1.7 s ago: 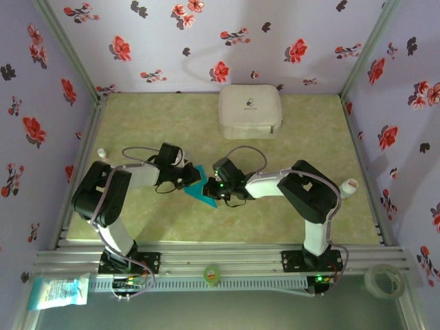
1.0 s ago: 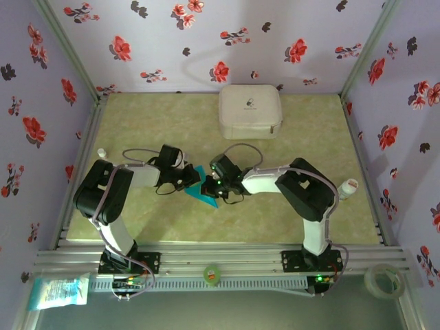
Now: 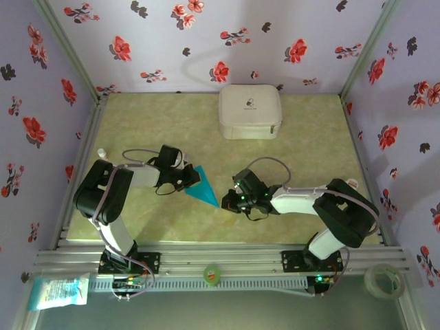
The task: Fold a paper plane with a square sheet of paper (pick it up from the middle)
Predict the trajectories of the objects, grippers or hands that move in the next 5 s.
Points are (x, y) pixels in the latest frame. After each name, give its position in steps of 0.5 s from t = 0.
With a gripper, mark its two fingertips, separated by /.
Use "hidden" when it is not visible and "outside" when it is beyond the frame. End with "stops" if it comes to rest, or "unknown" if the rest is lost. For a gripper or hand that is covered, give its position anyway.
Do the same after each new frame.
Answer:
robot's left gripper: (200, 180)/(200, 180) (200, 180)/(200, 180) (198, 174)/(201, 172) (202, 181)/(204, 180) (189, 174)/(191, 173) (198, 168)/(200, 167) (197, 178)/(198, 178) stops
robot's right gripper: (222, 205)/(223, 206) (206, 195)/(207, 195) (209, 197)/(209, 197) (208, 197)/(208, 197) (208, 197)/(208, 197) (208, 197)/(208, 197) (207, 196)/(207, 196) (198, 190)/(199, 190) (207, 197)/(208, 197) (222, 200)/(224, 201) (219, 199)/(225, 203)

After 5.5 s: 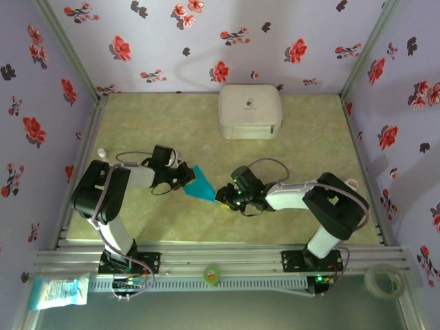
blue folded paper: (197, 184) (197, 184) (197, 184) (201, 182) (215, 174) (227, 166) (232, 166) (238, 166) (242, 167) (237, 173) (232, 180)
robot's left gripper: (195, 178)/(196, 178) (195, 178)/(196, 178) (195, 178)/(196, 177) (192, 168)/(195, 165) (176, 162)/(181, 160) (162, 165)/(169, 162) (156, 167)/(170, 161) (150, 169)/(169, 161) (149, 173)/(166, 164) (150, 171)/(167, 162) (167, 167)/(177, 161)
robot's right gripper: (217, 199)/(222, 202) (215, 195)/(219, 198) (214, 194)/(215, 194) (218, 191)/(218, 191) (229, 183)/(229, 183) (237, 178)/(237, 178) (248, 175)/(248, 175) (255, 173)/(255, 173) (244, 184)/(244, 184) (227, 201)/(231, 196) (239, 177)/(246, 178)

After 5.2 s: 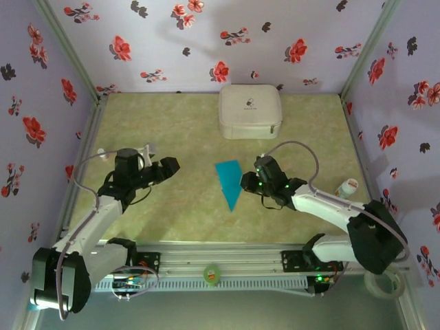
robot's left gripper: (171, 169)/(180, 163) (181, 172)/(189, 167) (207, 173)/(209, 171) (222, 178)/(222, 177) (222, 180)/(222, 180) (222, 181)/(222, 181) (222, 182)/(222, 182) (222, 182)/(222, 182) (222, 182)/(222, 182) (218, 172)/(221, 170) (211, 177)/(214, 177)
robot's right gripper: (243, 181)/(247, 182) (230, 189)/(231, 190) (225, 191)/(225, 191) (224, 190)/(225, 191) (232, 178)/(236, 181) (238, 183)/(243, 187) (233, 178)/(237, 181) (233, 177)/(236, 180) (233, 179)/(234, 180) stops

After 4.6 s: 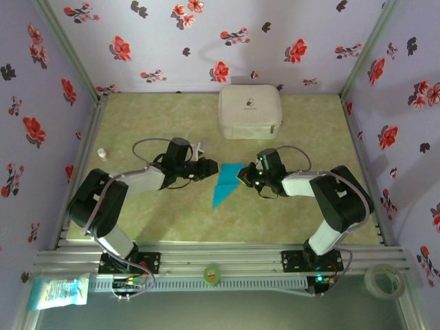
robot's left gripper: (217, 171)/(220, 169) (211, 177)/(214, 176) (211, 180)/(215, 181) (220, 190)/(227, 194) (221, 192)/(229, 198) (219, 192)/(227, 199) (219, 192)/(224, 197) (220, 193)/(223, 195) (220, 192)/(222, 194) (221, 193)/(221, 193) (225, 192)/(225, 192)
robot's right gripper: (238, 176)/(238, 176) (236, 178)/(236, 178) (235, 176)/(235, 176) (235, 177)/(235, 177) (235, 177)/(235, 177) (235, 177)/(235, 177) (235, 176)/(235, 177) (235, 176)/(235, 176) (235, 176)/(235, 176) (235, 175)/(237, 178) (249, 170)/(254, 175)

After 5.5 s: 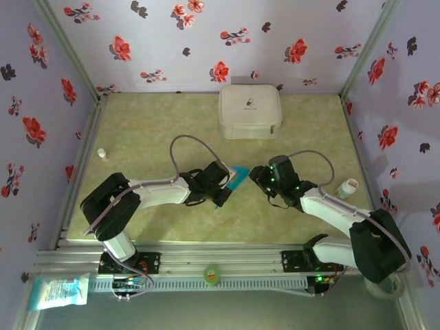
robot's left gripper: (226, 193)/(226, 193) (229, 196)/(229, 196) (233, 197)/(233, 197) (236, 198)/(236, 198) (237, 197)/(237, 197) stops
robot's right gripper: (252, 174)/(258, 180) (250, 176)/(256, 182) (250, 177)/(256, 183) (249, 179)/(255, 184) (248, 181)/(252, 185) (245, 182)/(246, 183) (240, 179)/(241, 180) stops

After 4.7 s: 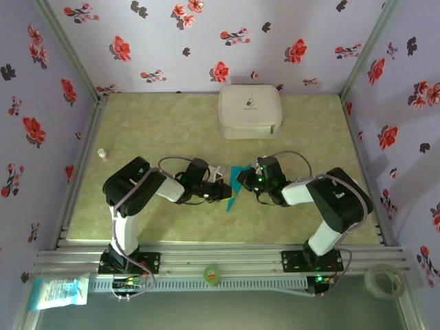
robot's left gripper: (235, 195)/(235, 195) (234, 195)/(234, 195) (234, 195)/(234, 195) (234, 195)/(234, 194) (232, 196)/(234, 195) (231, 197)/(232, 197) (231, 199)/(232, 198) (230, 201)/(230, 201) (229, 204)/(230, 204) (228, 206)/(230, 206) (227, 207)/(227, 207)

